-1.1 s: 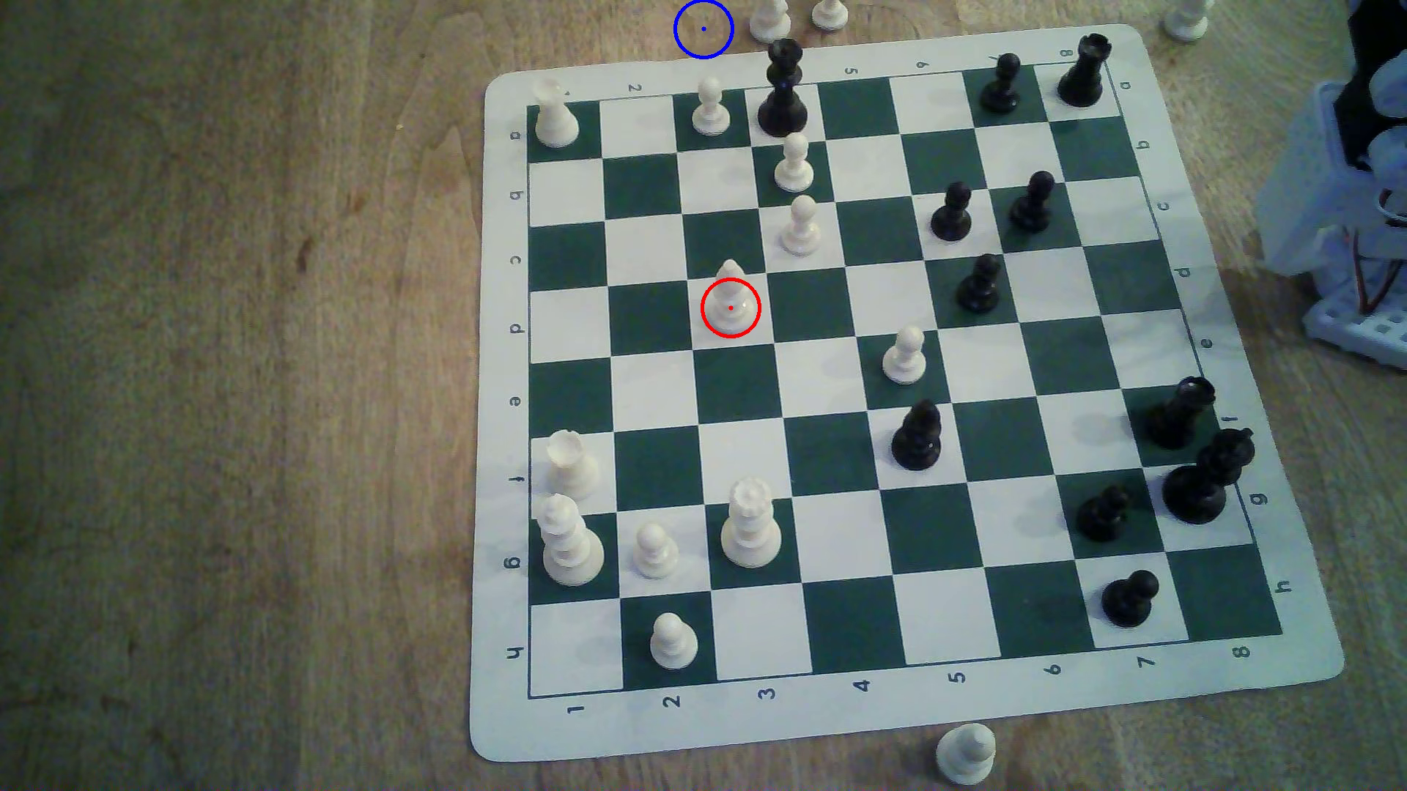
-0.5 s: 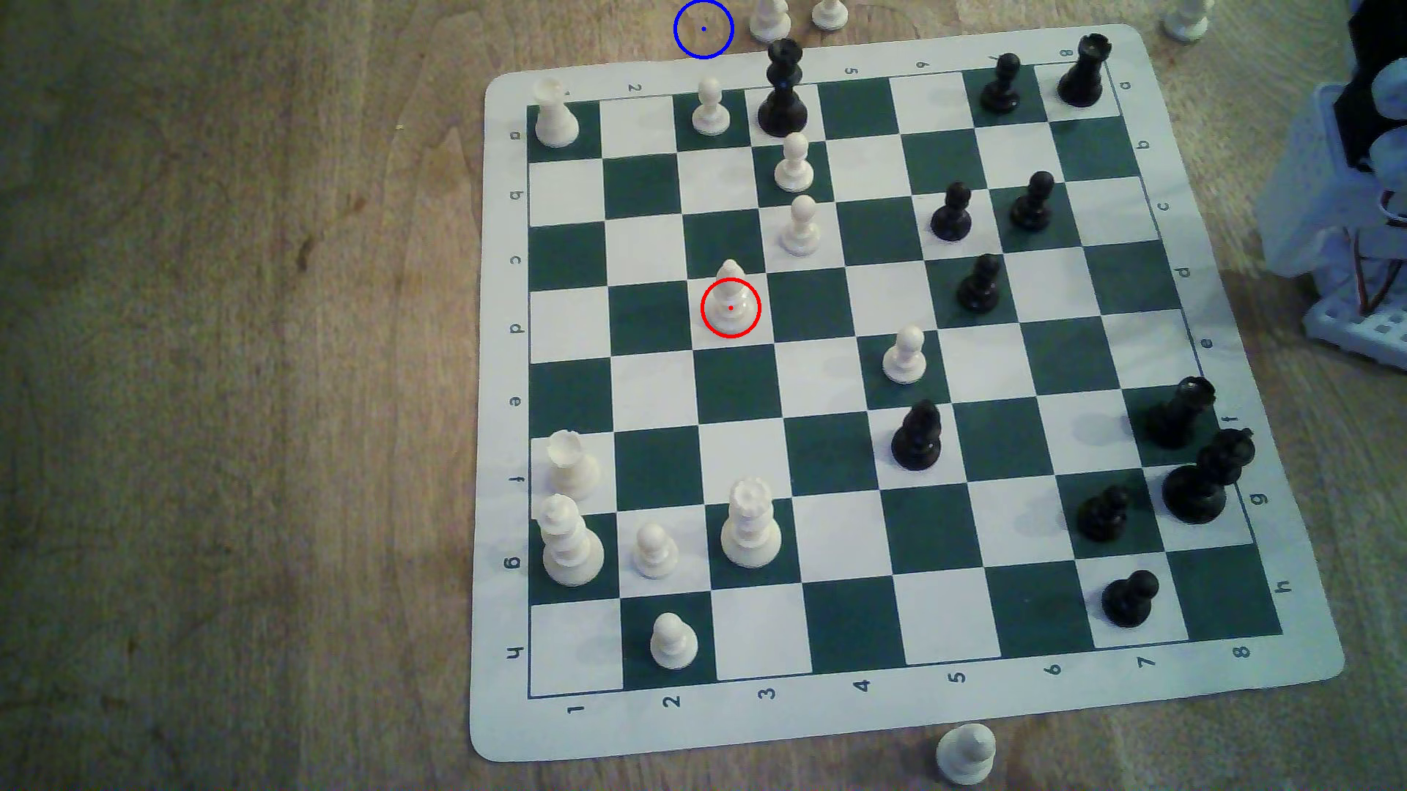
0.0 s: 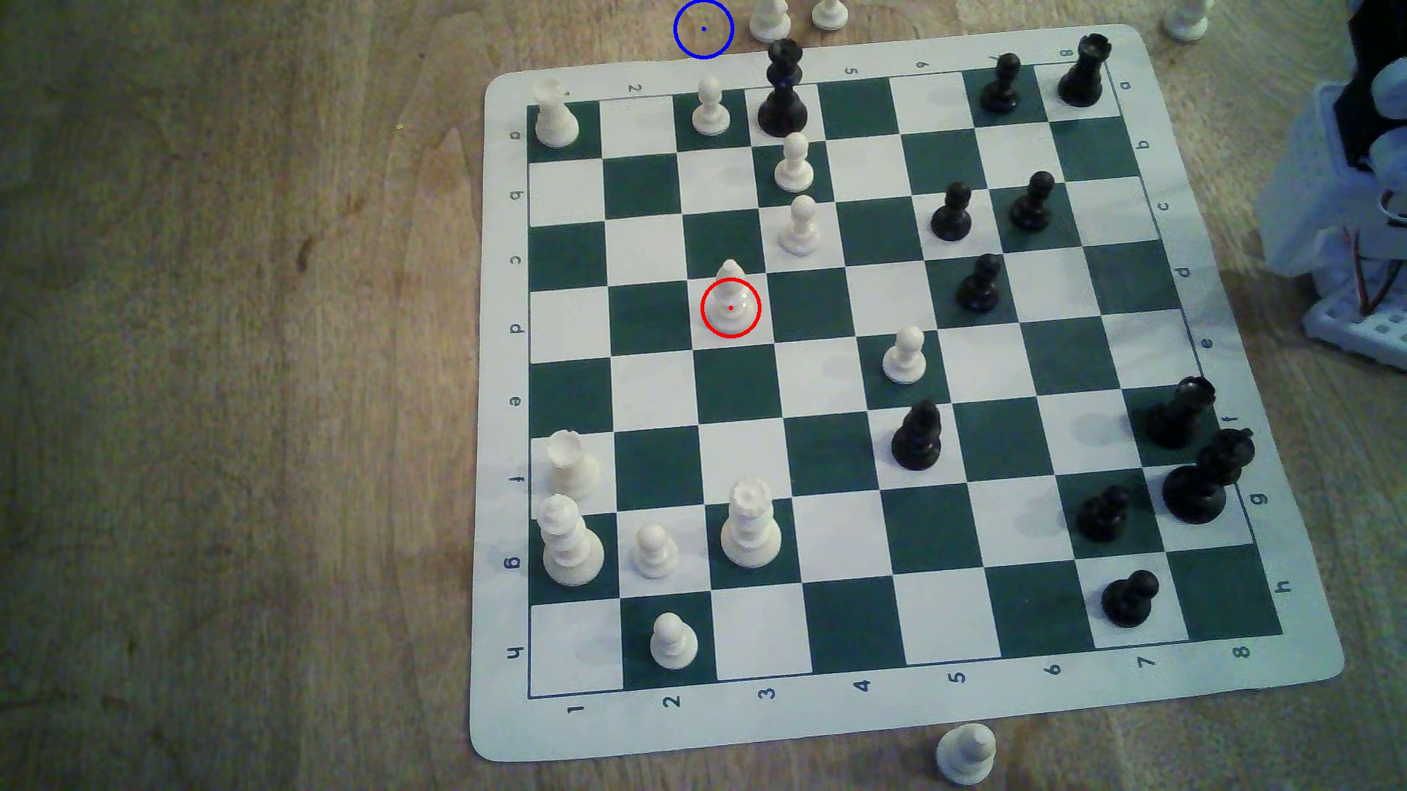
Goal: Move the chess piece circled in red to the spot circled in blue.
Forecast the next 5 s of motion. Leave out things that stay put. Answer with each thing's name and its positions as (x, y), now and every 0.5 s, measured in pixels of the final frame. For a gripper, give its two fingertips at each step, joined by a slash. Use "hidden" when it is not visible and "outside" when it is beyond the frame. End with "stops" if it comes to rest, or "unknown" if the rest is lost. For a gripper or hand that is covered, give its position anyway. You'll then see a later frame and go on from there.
gripper: outside outside outside (841, 163)/(834, 133) (797, 222)/(784, 155) (741, 269)/(737, 220) (735, 313)/(731, 263) (744, 325)/(742, 278) (714, 313)/(714, 272) (712, 315)/(713, 289) (716, 323)/(716, 322)

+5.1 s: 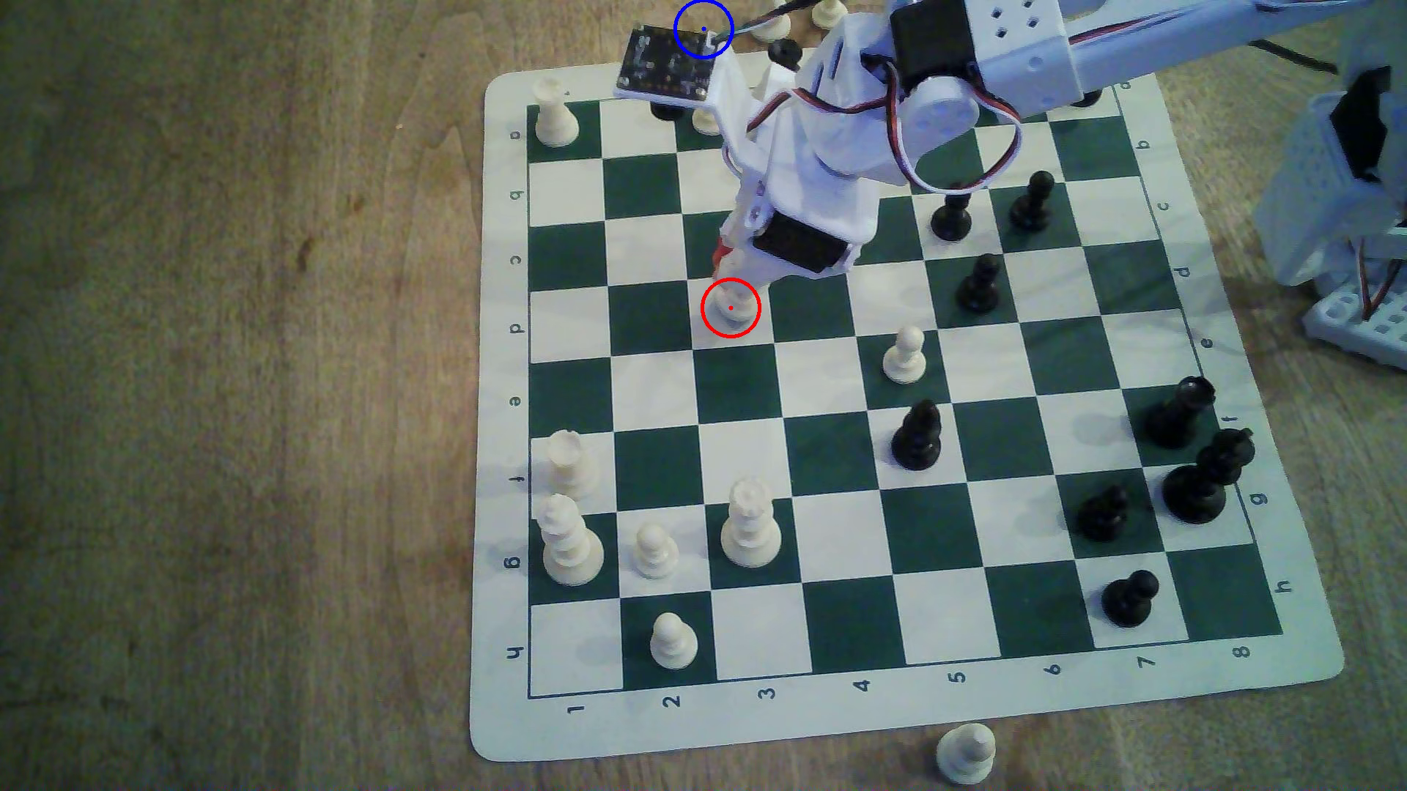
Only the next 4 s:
white bishop: (730, 299) (733, 299) (736, 299) (708, 203) (690, 145) hidden (693, 11) (701, 20) (701, 25)
gripper: (715, 323)/(715, 317) (719, 327)/(719, 289) (729, 330)/(729, 306) (743, 329)/(742, 312) (675, 47)/(679, 31) (655, 1)/outside (675, 10)/outside (675, 17)/outside outside

